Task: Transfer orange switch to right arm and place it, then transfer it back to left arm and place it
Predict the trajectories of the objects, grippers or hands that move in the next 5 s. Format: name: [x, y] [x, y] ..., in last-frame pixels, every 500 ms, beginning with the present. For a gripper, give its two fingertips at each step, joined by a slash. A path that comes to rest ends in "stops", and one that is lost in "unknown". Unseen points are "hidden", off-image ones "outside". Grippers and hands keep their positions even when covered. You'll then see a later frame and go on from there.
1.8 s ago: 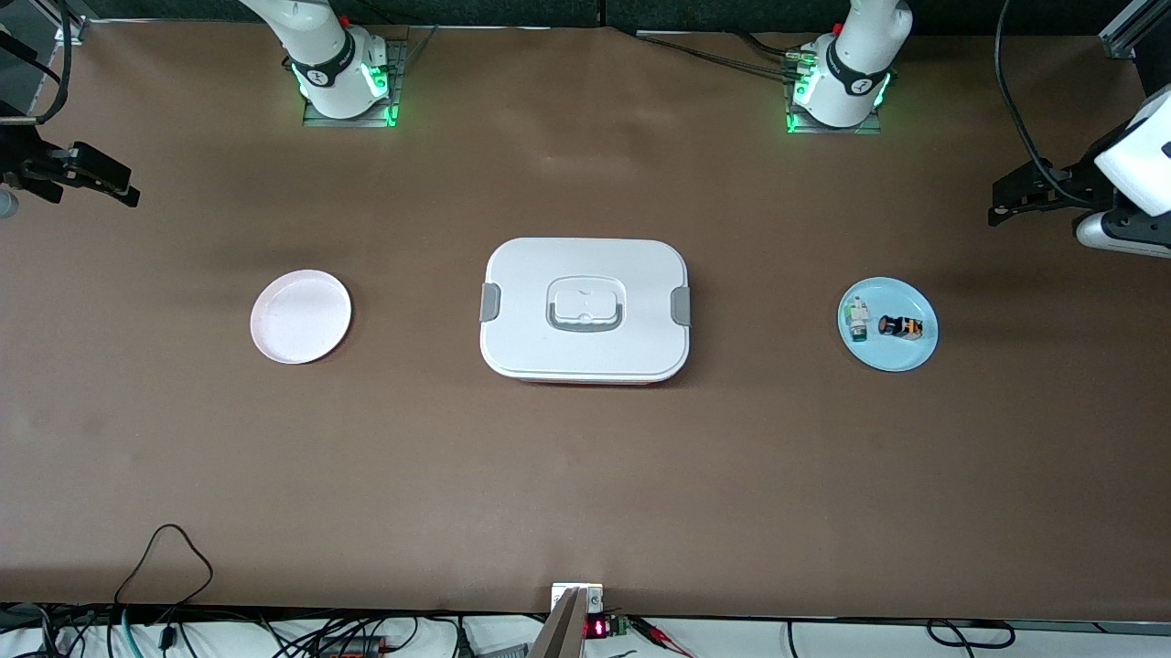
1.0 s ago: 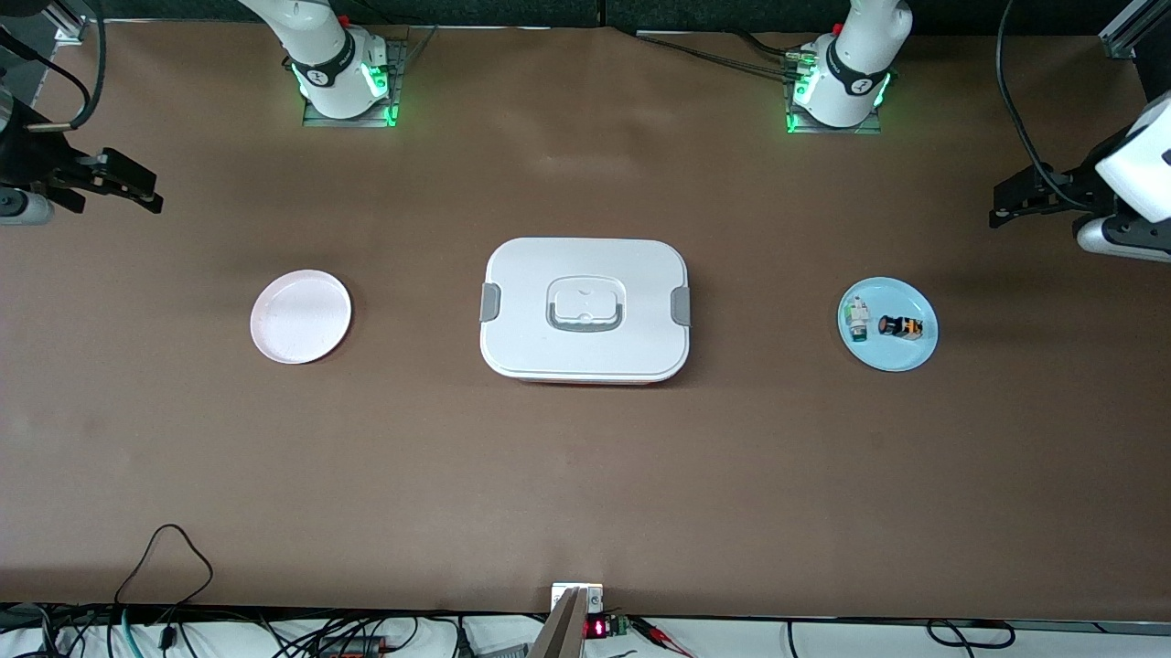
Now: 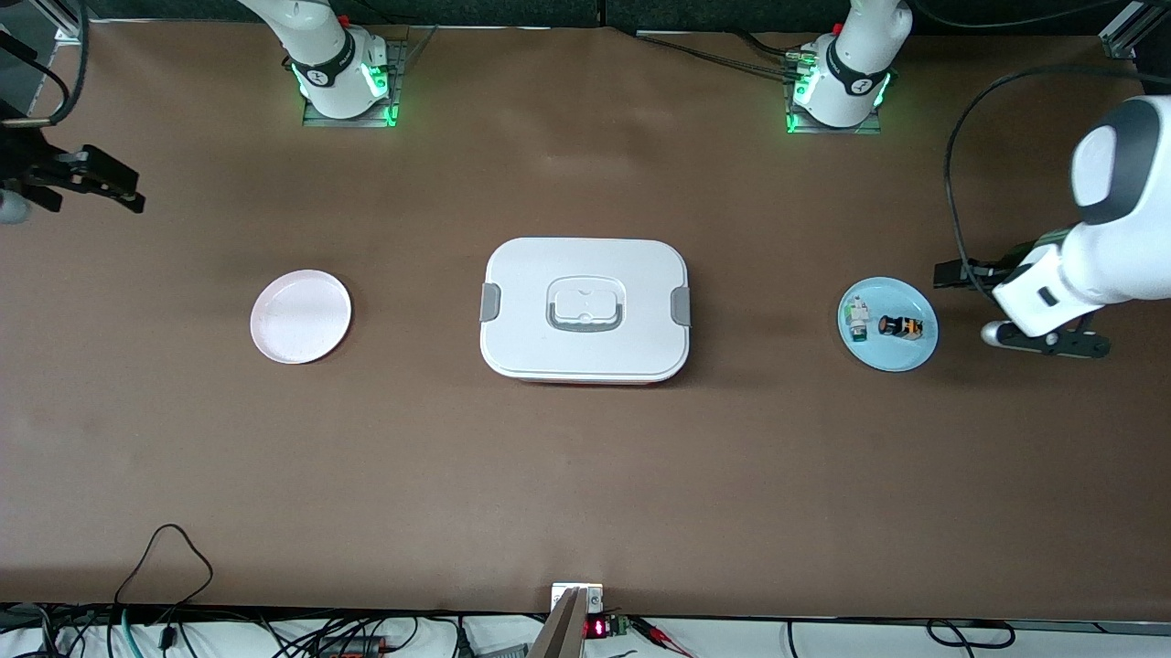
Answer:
orange and black switch: [900, 327] [900, 327] [900, 327] [900, 327] [900, 327] [895, 324] [893, 324] [894, 312] [862, 254] [800, 162] [730, 88]
robot's left gripper: [938, 282]/[1000, 290] [909, 310]/[965, 317] [914, 323]/[965, 330] [893, 323]/[940, 328] [876, 324]/[921, 329] [871, 325]/[915, 330] [874, 326]/[908, 331] [877, 320]/[911, 328] [851, 259]/[887, 270] [788, 164]/[831, 168] [710, 86]/[751, 77]
robot's right gripper: [60, 204]/[136, 205] outside/[88, 139] [3, 198]/[89, 201] [23, 212]/[106, 215] [40, 220]/[122, 222] [68, 224]/[148, 222] [117, 217]/[197, 209] [78, 216]/[159, 213] [104, 267]/[182, 263] [115, 263]/[190, 257] [136, 251]/[207, 243]

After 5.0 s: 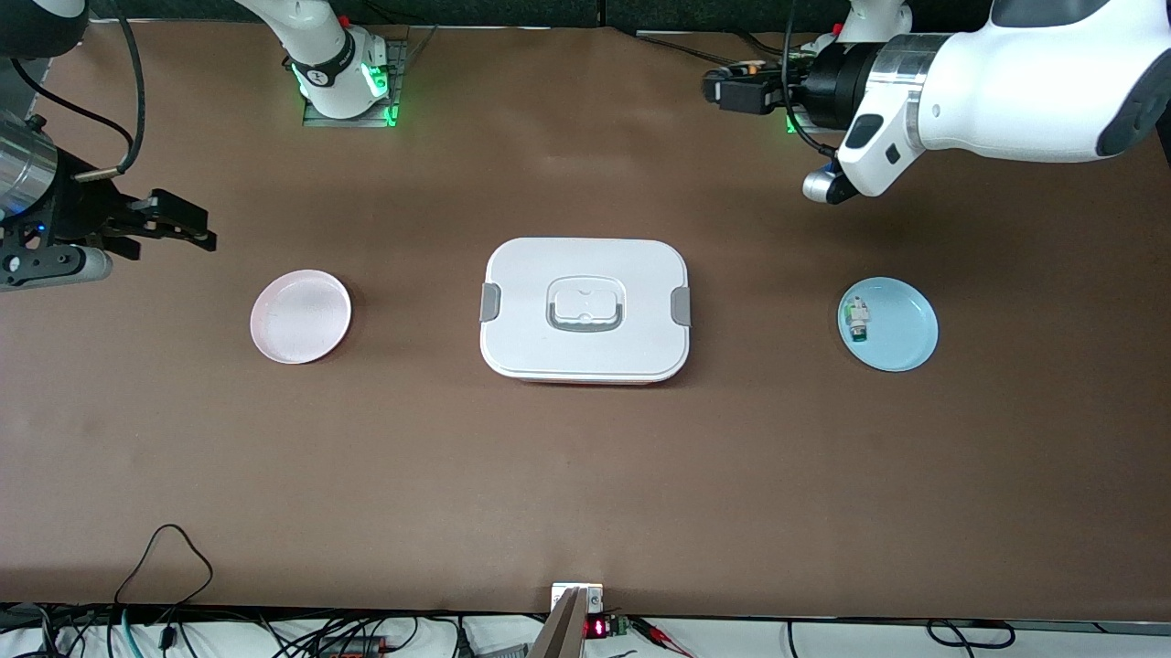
orange and black switch: [726, 84] [630, 98] [607, 109] [590, 119] [578, 126] stops
robot's left gripper: [707, 86]/[746, 75] [607, 115]/[638, 76] [567, 153]/[592, 104] stops
robot's right gripper: [139, 251]/[209, 243] [198, 247]/[253, 233] [272, 222]/[296, 194] [341, 219]/[341, 186] [425, 190]/[414, 154] [505, 172]/[493, 137] [553, 156]/[542, 125] [578, 147]/[568, 119] stops

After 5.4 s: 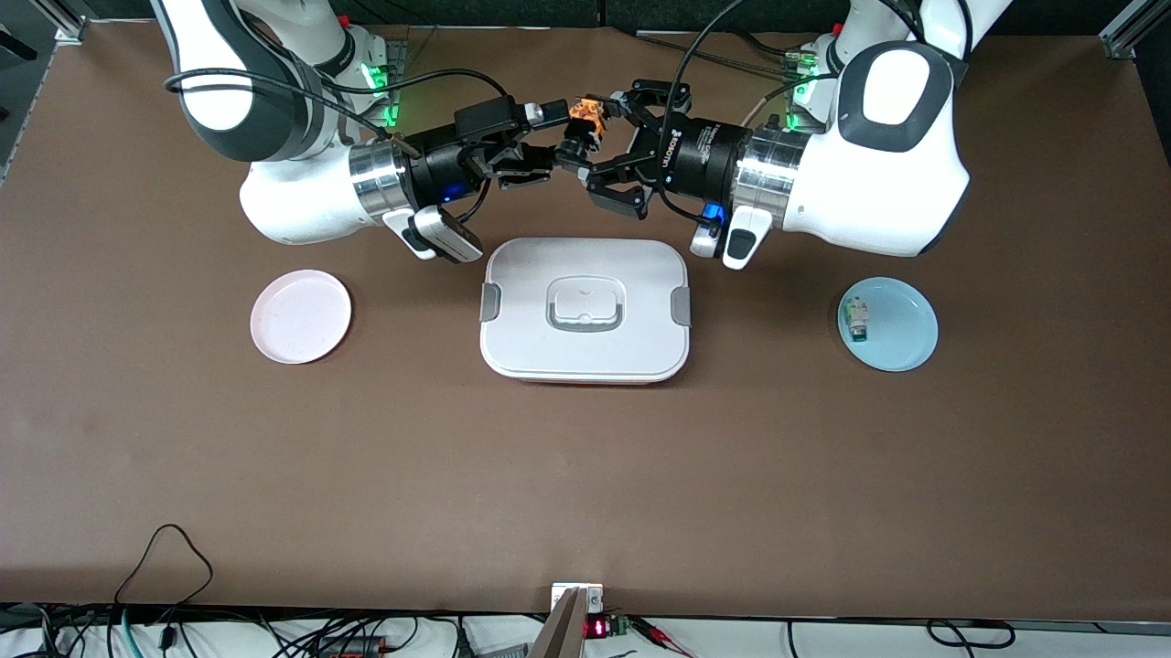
orange and black switch: [582, 132] [584, 131] [584, 128] [584, 128] [580, 128] [565, 133] [547, 139] [526, 148] [482, 176] [413, 214] [339, 257]
robot's left gripper: [560, 157]/[585, 105] [561, 156]/[585, 103] [561, 155]/[585, 102] [561, 155]/[585, 102] [563, 167]/[593, 100] [564, 171]/[595, 100] [575, 182]/[605, 110] [610, 177]/[644, 115] [652, 139]/[706, 122] [718, 158]/[780, 169] [806, 189]/[872, 193]
robot's right gripper: [584, 145]/[571, 109] [589, 136]/[583, 117] [589, 135]/[584, 118] [589, 135]/[584, 119] [589, 134]/[584, 117] [588, 134]/[582, 117] [564, 151]/[559, 134] [535, 151]/[531, 133] [491, 174]/[492, 157] [411, 224]/[419, 208] [313, 265]/[326, 248]

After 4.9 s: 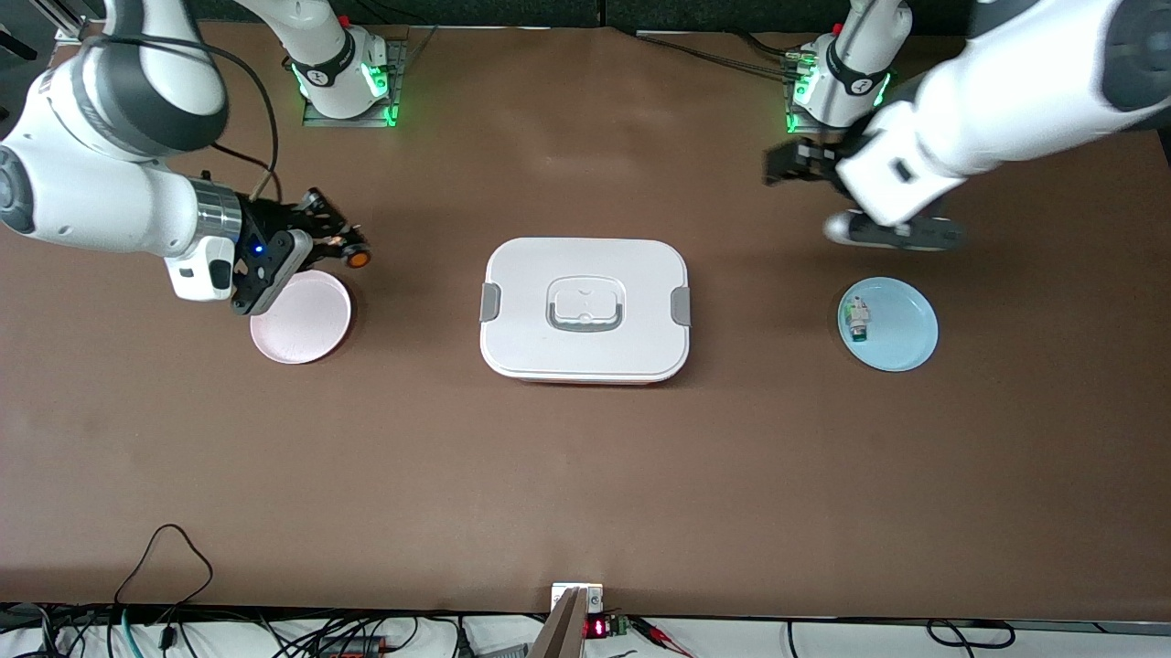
orange and black switch: [351, 247] [300, 288] [295, 304] [293, 317] stops
robot's left gripper: [770, 177]/[836, 184] [878, 191]/[947, 201] [892, 190]/[965, 199] [905, 192]/[978, 200] [966, 198]/[1041, 200] [974, 202]/[1050, 204] [991, 207]/[1066, 208] [987, 210]/[1066, 213] [982, 218]/[1061, 219] stops
robot's right gripper: [340, 252]/[352, 236] [275, 295]/[286, 276] [265, 321]/[273, 303] [277, 329]/[282, 312] [289, 331]/[292, 315] [288, 330]/[292, 313] [275, 347]/[290, 303] [232, 352]/[272, 308] [212, 292]/[279, 272] [140, 244]/[221, 235] [58, 251]/[134, 261]

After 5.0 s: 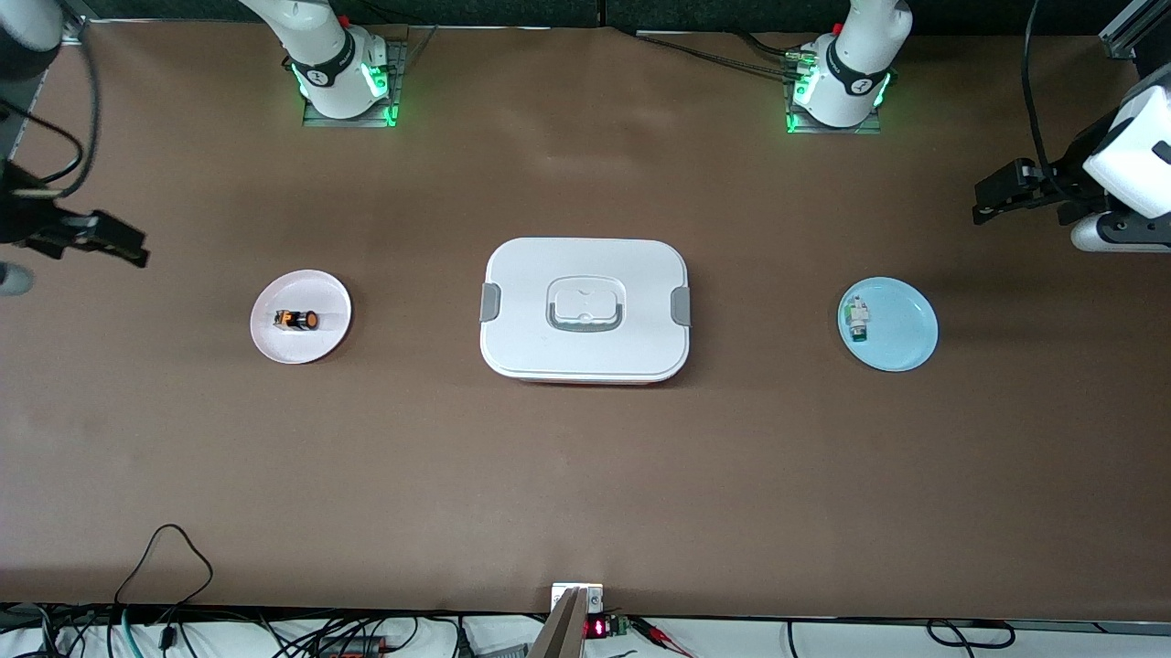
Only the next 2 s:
robot's right gripper: [65, 250]/[142, 258] [82, 263]/[157, 267] [125, 272]/[198, 272] [110, 267]/[182, 269] [101, 270]/[173, 272]

